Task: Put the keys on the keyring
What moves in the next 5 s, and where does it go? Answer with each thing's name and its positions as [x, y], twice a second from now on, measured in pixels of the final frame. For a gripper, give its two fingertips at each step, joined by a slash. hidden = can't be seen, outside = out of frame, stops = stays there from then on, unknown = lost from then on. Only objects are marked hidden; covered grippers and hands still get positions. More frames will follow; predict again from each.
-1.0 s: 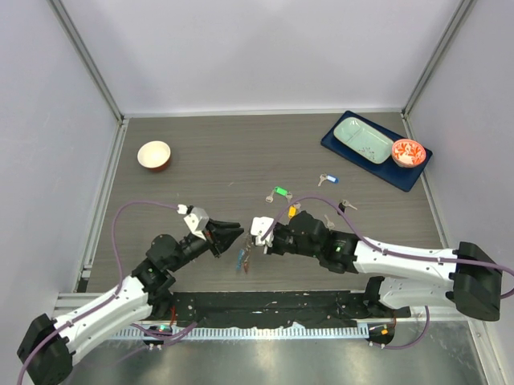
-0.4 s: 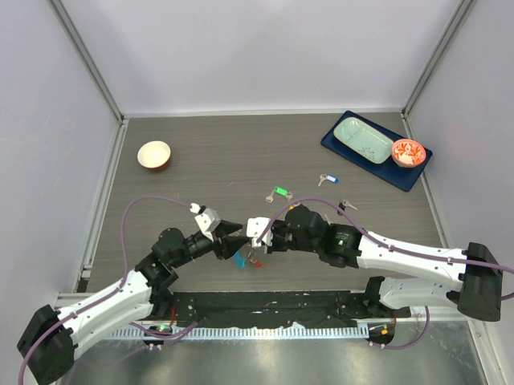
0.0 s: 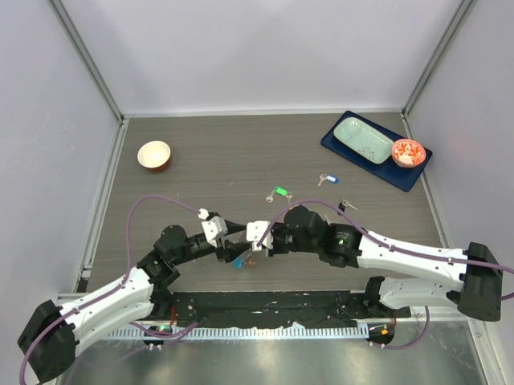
large keyring with blue handle and attached keys: [245, 254] [242, 256] [242, 255] [245, 255] [252, 255] [251, 246] [252, 249] [230, 220] [215, 201] [227, 228] [233, 242]
robot's left gripper: [246, 227]/[253, 243] [252, 232]/[254, 244] [256, 235]/[257, 243] [256, 240]/[256, 240] [249, 233]/[249, 233] [241, 224]/[241, 224] [222, 206]/[230, 212] [166, 192]/[194, 196] [138, 211]/[167, 207] [145, 211]/[175, 209] [145, 212]/[175, 209]
robot's right gripper: [258, 237]/[258, 237] [258, 241]/[258, 241] [258, 241]/[258, 241] [260, 240]/[260, 240] [257, 238]/[257, 238] [251, 231]/[251, 231] [251, 230]/[251, 230] [231, 203]/[231, 203] [219, 186]/[219, 186] [239, 249]/[243, 242] [249, 253]/[257, 242]

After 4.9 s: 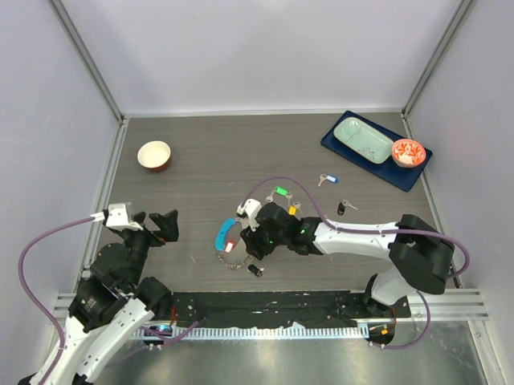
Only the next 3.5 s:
large keyring with blue handle and attached keys: [234, 243] [225, 237] [206, 210] stops
robot's left gripper: [145, 212]/[175, 209] [143, 212]/[173, 208] [141, 212]/[170, 206] [141, 208]/[167, 196] [136, 208]/[161, 194] [123, 207]/[150, 194] [128, 206]/[156, 196] [127, 207]/[154, 196]
robot's right gripper: [248, 251]/[256, 240] [238, 250]/[247, 239] [222, 207]/[235, 200] [256, 166]/[279, 160] [331, 147]/[361, 155] [379, 171]/[412, 181] [373, 189]/[406, 196] [375, 188]/[408, 194]

